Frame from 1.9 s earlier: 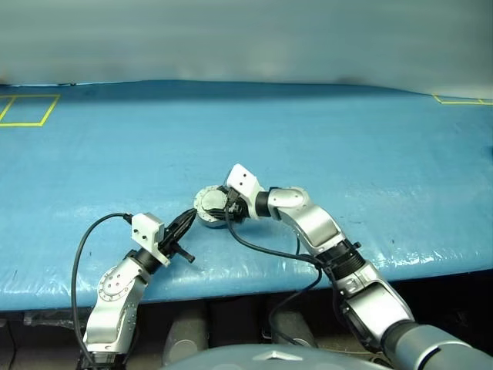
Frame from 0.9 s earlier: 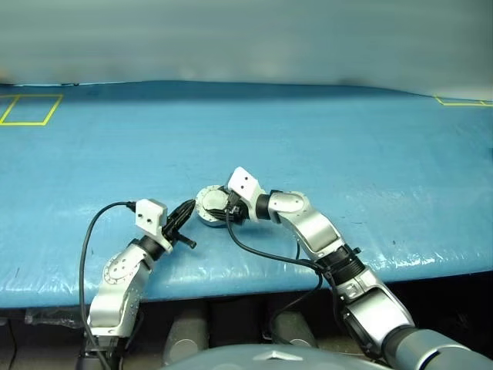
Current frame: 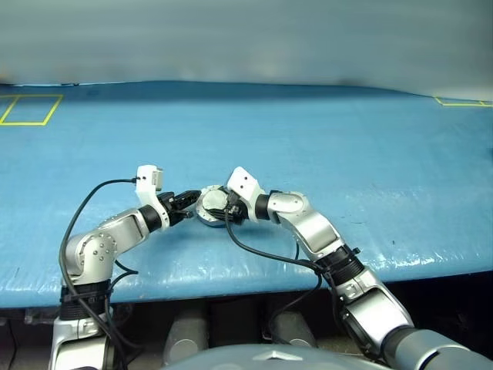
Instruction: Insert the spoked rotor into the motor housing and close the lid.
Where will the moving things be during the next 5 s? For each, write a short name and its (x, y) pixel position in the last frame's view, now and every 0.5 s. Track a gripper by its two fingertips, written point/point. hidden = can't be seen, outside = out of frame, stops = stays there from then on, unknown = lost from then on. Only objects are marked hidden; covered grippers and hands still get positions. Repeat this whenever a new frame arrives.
right gripper: (206, 210)/(220, 187) (209, 213)/(225, 188) (217, 214)/(235, 189) (241, 209)/(259, 198) (242, 211)/(246, 217) (228, 210)/(233, 220) stops

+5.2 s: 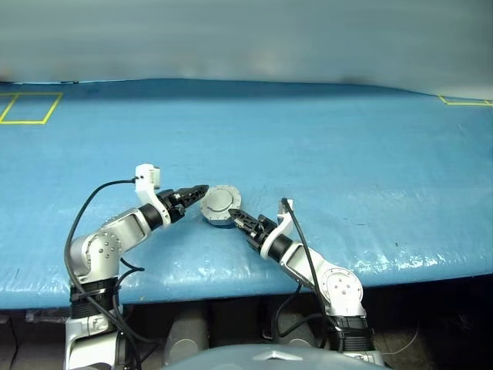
round silver housing lid: (220, 202) (236, 180) (213, 172) (205, 184) (201, 172) (196, 152) (192, 137) (183, 148) (180, 152) (182, 151) (184, 150)
silver motor housing: (220, 207) (236, 183) (213, 177) (205, 189) (201, 175) (196, 155) (192, 140) (183, 152) (180, 156) (182, 156) (184, 155)
left gripper: (206, 188)/(209, 186) (190, 193)/(195, 176) (203, 196)/(202, 171) (210, 195)/(210, 174) (206, 180)/(206, 163) (202, 158)/(203, 144) (198, 142)/(199, 129) (190, 155)/(191, 141) (171, 181)/(187, 179) (165, 191)/(193, 201) (170, 188)/(199, 202)
right gripper: (229, 210)/(233, 220) (244, 190)/(247, 200) (223, 182)/(229, 196) (215, 193)/(221, 207) (225, 195)/(244, 197) (234, 201)/(262, 192) (239, 208)/(269, 195) (238, 210)/(268, 197) (247, 211)/(276, 200) (259, 218)/(289, 206) (261, 222)/(291, 209)

